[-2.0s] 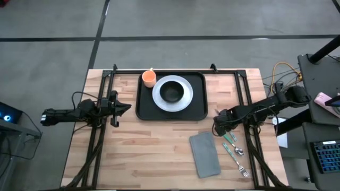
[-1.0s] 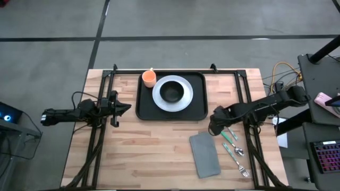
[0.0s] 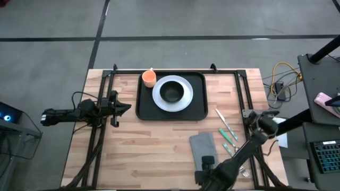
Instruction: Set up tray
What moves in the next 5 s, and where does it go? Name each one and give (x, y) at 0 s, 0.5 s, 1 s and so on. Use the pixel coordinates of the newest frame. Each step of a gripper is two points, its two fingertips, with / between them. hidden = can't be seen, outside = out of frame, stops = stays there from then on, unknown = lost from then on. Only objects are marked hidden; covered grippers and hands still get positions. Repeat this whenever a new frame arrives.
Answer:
gray cloth napkin: (205, 155) (205, 155) (205, 156) (204, 157) (199, 148) (201, 113) (201, 85) (200, 80) (202, 89) (203, 97) (203, 101)
robot's right gripper: (204, 183)/(204, 173) (207, 177)/(207, 168) (207, 178)/(206, 172) (204, 175)/(204, 174) (199, 156)/(199, 156) (205, 108)/(205, 108) (208, 75)/(208, 75) (201, 65)/(201, 65) (203, 89)/(203, 89) (199, 101)/(199, 101) (200, 107)/(200, 106)

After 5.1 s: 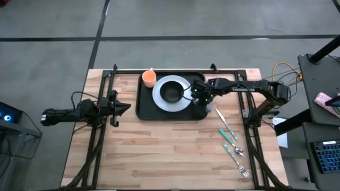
white plate: (173, 93) (173, 93) (173, 93) (173, 93) (173, 93) (173, 93) (171, 95) (168, 97) stops
black bowl: (172, 92) (172, 92) (172, 92) (172, 92) (172, 92) (172, 92) (170, 93) (167, 96) stops
robot's right gripper: (198, 106)/(199, 104) (193, 101)/(196, 96) (189, 91)/(194, 89) (186, 91)/(190, 90) (188, 88)/(191, 86) (187, 87)/(191, 85) (186, 89)/(188, 88) (184, 94)/(185, 93) (189, 94)/(193, 91) (197, 93)/(202, 90) (202, 93)/(202, 93)

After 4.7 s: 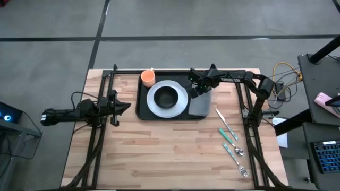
robot's right gripper: (200, 92)/(202, 91) (202, 94)/(202, 94) (195, 91)/(195, 91) (196, 92)/(196, 92) (193, 91)/(193, 91) (198, 91)/(201, 89) (213, 112)/(218, 109) (225, 129)/(231, 126) (225, 128)/(231, 126) (226, 129)/(231, 127) (228, 128)/(228, 128)

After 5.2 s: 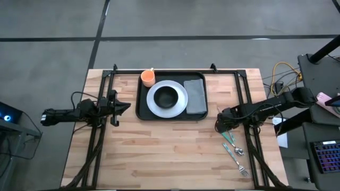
knife with patterned handle: (226, 125) (220, 120) (205, 106) (194, 93) (191, 92) stops
robot's right gripper: (228, 128)/(228, 128) (221, 124)/(221, 124) (204, 110)/(204, 110) (193, 96)/(193, 96) (191, 95)/(191, 95) (190, 95)/(190, 95) (189, 96)/(190, 96) (187, 97)/(191, 97) (201, 112)/(206, 109) (219, 135)/(224, 132) (221, 140)/(225, 136)

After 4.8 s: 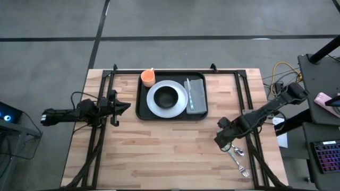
spoon with teal handle: (230, 143) (230, 143) (230, 143) (229, 144) (228, 144) (222, 138) (208, 123) (198, 100) (196, 94) stops
robot's right gripper: (223, 139)/(227, 135) (222, 140)/(226, 137) (222, 141)/(226, 139) (224, 140)/(225, 140) (224, 140)/(225, 139) (218, 138)/(219, 137) (204, 119)/(205, 119) (195, 95)/(196, 95) (193, 91)/(194, 91) (192, 90)/(194, 90) (189, 88)/(194, 88)

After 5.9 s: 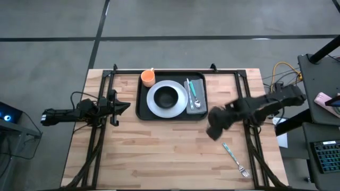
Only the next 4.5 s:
fork with patterned handle: (236, 160) (236, 160) (236, 160) (236, 160) (236, 160) (233, 157) (229, 154) (219, 134) (209, 114) (203, 102)
robot's right gripper: (213, 132)/(218, 127) (226, 152)/(231, 149) (227, 154)/(232, 151) (226, 153)/(232, 150) (228, 152)/(233, 150) (231, 151)/(231, 151) (225, 148)/(226, 147) (214, 139)/(214, 139) (202, 113)/(203, 113) (200, 91)/(200, 91)

